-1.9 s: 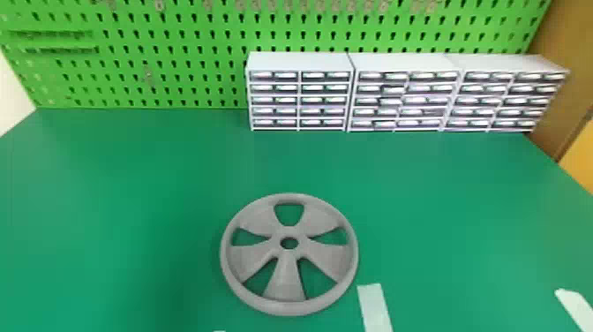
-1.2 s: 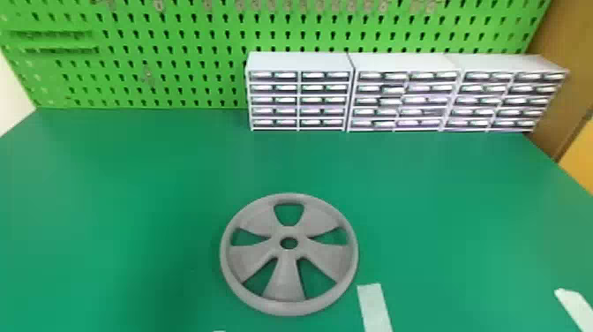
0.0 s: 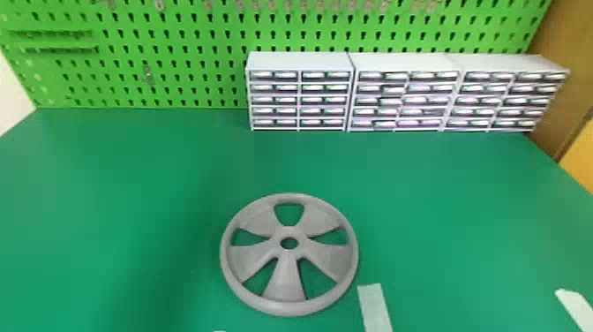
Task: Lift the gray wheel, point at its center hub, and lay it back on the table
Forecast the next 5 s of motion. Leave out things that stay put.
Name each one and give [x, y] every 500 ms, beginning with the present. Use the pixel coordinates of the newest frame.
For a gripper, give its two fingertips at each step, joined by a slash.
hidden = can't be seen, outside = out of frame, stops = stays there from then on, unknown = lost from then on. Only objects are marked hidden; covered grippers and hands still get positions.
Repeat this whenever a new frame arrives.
robot's left gripper: outside outside outside outside outside outside outside outside [14, 47]/[64, 39] [51, 65]/[94, 61] [73, 71]/[112, 67]
robot's right gripper: outside outside outside [425, 32]/[478, 25] [426, 69]/[476, 64] [420, 78]/[469, 74] [417, 84]/[465, 79] [415, 87]/[463, 82] [414, 90]/[461, 86] [414, 92]/[462, 88] [413, 95]/[459, 92]

